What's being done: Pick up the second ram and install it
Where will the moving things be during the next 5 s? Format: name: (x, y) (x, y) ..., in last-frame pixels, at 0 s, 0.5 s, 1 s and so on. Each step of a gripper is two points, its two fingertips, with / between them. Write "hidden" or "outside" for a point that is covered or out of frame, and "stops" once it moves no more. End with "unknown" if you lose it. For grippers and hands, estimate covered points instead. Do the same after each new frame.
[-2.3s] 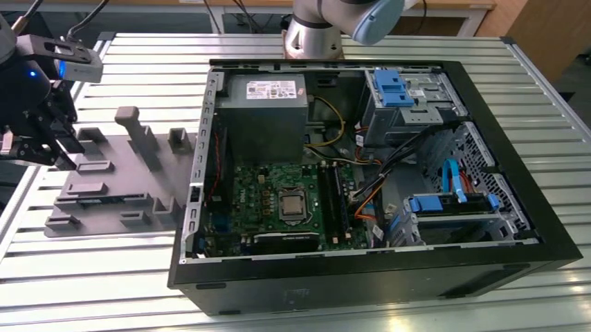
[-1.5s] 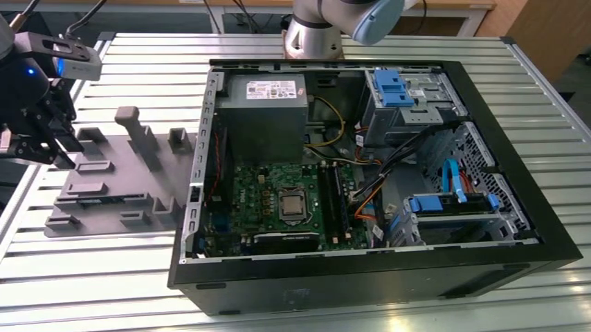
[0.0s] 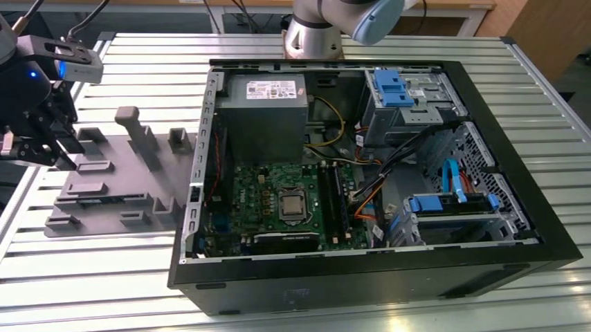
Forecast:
gripper: (80, 155)/(73, 171) (80, 155)/(73, 171) (80, 155)/(73, 172) (81, 154)/(72, 173) (81, 155)/(72, 175) (82, 157)/(74, 176) (82, 158)/(74, 178) (83, 159)/(75, 178) stops

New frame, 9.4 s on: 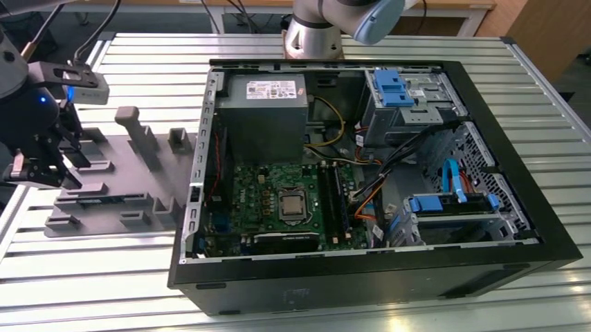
gripper: (86, 169)/(78, 189) (86, 170)/(78, 190) (86, 170)/(79, 190) (87, 171)/(79, 190) (88, 172)/(81, 192) (90, 174)/(83, 194) (91, 175)/(84, 195) (92, 177)/(85, 197) stops

